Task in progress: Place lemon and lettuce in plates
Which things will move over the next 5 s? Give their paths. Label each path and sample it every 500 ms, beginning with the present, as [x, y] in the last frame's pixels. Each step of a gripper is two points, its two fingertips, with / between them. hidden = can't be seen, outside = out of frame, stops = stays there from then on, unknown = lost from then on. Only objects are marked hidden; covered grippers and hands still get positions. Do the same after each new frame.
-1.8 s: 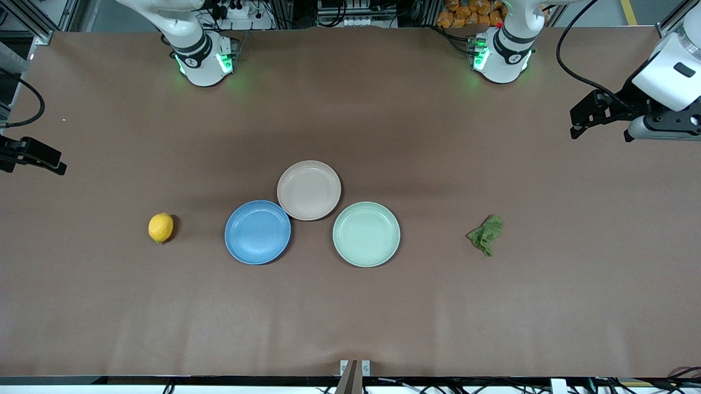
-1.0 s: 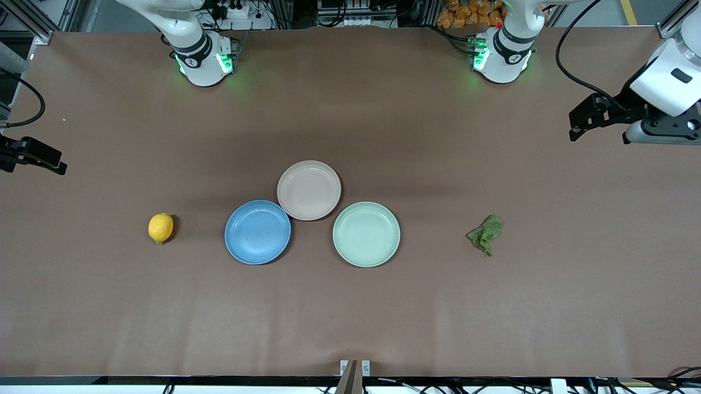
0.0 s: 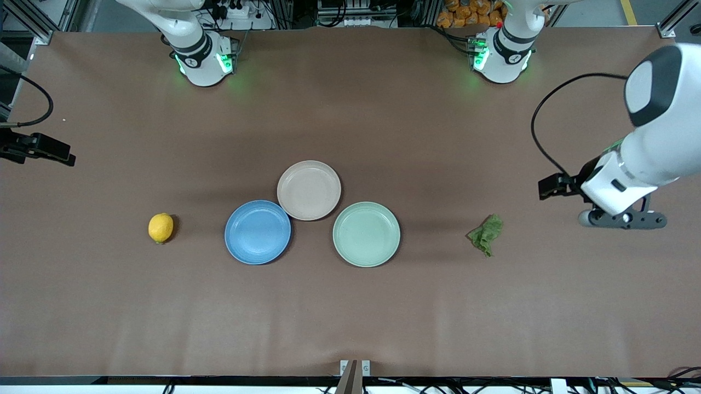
robot's left gripper: [542, 196]/[583, 198] [505, 224]/[541, 227] [494, 235]/[527, 238] [484, 242]/[515, 245] [479, 242]/[510, 246] [473, 239]/[502, 243] [466, 239]/[495, 243] [465, 237]/[493, 241] [472, 239]/[490, 241] [481, 242]/[482, 242] [475, 247]/[476, 247]
robot's right gripper: [27, 160]/[72, 162] [29, 157]/[74, 159] [33, 160]/[77, 163] [52, 182]/[93, 184] [75, 200]/[114, 200] [84, 214]/[121, 215] [111, 238]/[144, 239] [115, 240]/[146, 242] [125, 234]/[153, 237] [130, 231]/[158, 234] [139, 234]/[166, 237]

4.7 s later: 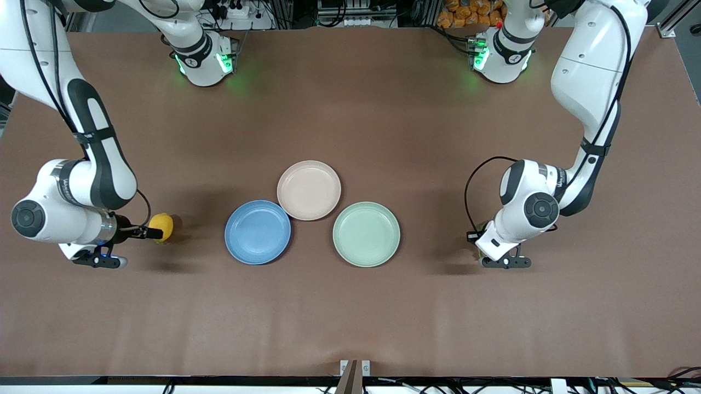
yellow lemon: [161, 228] [161, 228] [161, 228] [161, 228] [164, 227] [167, 227] [179, 228] [203, 230] [233, 232] [246, 234] [253, 238]
green lettuce leaf: hidden hidden hidden hidden hidden hidden [367, 200] [350, 194] [329, 193] [310, 189] [304, 188]
robot's left gripper: [478, 244]/[479, 244] [470, 246]/[471, 246] [448, 239]/[449, 239] [430, 232]/[431, 232] [408, 221]/[409, 221] [381, 208]/[382, 207] [355, 200]/[356, 199] [339, 195]/[340, 194] [319, 195]/[320, 195] [306, 186]/[315, 181] [306, 191]/[330, 178]
robot's right gripper: [132, 232]/[160, 235] [142, 233]/[169, 236] [147, 234]/[167, 236] [150, 234]/[167, 236] [154, 232]/[171, 234] [154, 233]/[170, 235] [169, 237]/[185, 240] [194, 239]/[211, 240] [223, 240]/[240, 241] [239, 241]/[257, 243] [237, 242]/[261, 245]

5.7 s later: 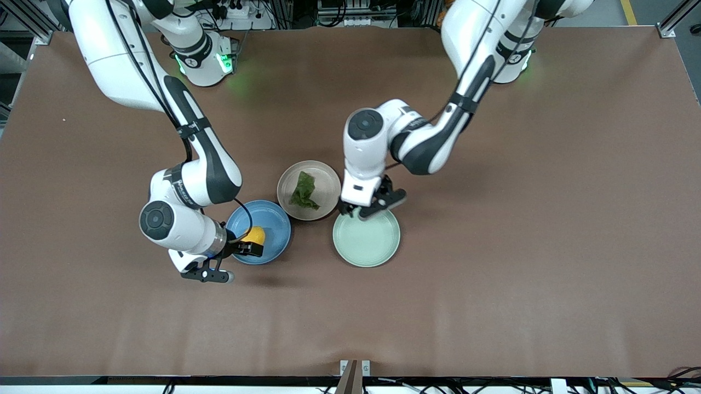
robot's left gripper: [350, 214]/[377, 200] [395, 236]/[422, 221] [442, 245]/[472, 231] [472, 223]/[500, 206] [486, 196]/[514, 179] [507, 182]/[539, 168] [531, 185]/[570, 180] [541, 176]/[584, 175] [555, 152]/[602, 154] [556, 141]/[604, 145] [559, 140]/[608, 144]
robot's right gripper: [231, 250]/[259, 253] [217, 252]/[246, 255] [191, 249]/[220, 250] [159, 244]/[191, 244] [134, 233]/[167, 235] [125, 217]/[160, 218] [131, 201]/[165, 202] [123, 189]/[157, 190] [100, 181]/[135, 184] [62, 162]/[102, 167] [53, 151]/[93, 161]

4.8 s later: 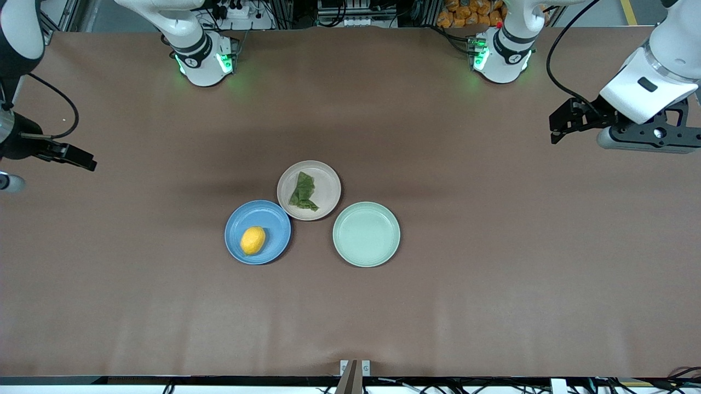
robot's right gripper: [53, 158]/[93, 167] [52, 165]/[93, 173] [48, 164]/[90, 172] [31, 159]/[75, 167] [18, 162]/[65, 170] [19, 154]/[65, 162] [19, 153]/[64, 161] [23, 165]/[68, 172] [46, 167]/[88, 174] stops

